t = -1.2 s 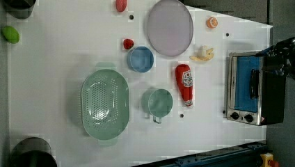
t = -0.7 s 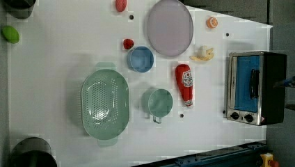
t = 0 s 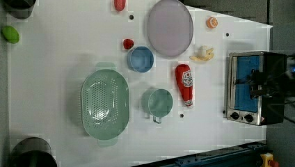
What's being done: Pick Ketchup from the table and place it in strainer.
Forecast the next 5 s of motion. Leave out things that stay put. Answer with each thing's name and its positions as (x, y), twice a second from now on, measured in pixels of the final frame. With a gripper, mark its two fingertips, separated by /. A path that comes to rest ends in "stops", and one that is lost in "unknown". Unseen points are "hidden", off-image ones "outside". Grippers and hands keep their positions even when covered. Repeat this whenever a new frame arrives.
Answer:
red ketchup bottle: (184, 84) (184, 84) (184, 84) (184, 84) (184, 84) (200, 82) (215, 80) (240, 78) (214, 86) (166, 94) (127, 99)
black robot gripper: (235, 82)/(251, 94) (216, 84)/(231, 91) (196, 86)/(211, 88) (183, 90)/(197, 89) (179, 89)/(190, 88) (194, 87)/(205, 87) (209, 85)/(220, 85) (231, 83)/(244, 84) (205, 90)/(218, 90) (158, 100)/(171, 100) (118, 104)/(131, 105)

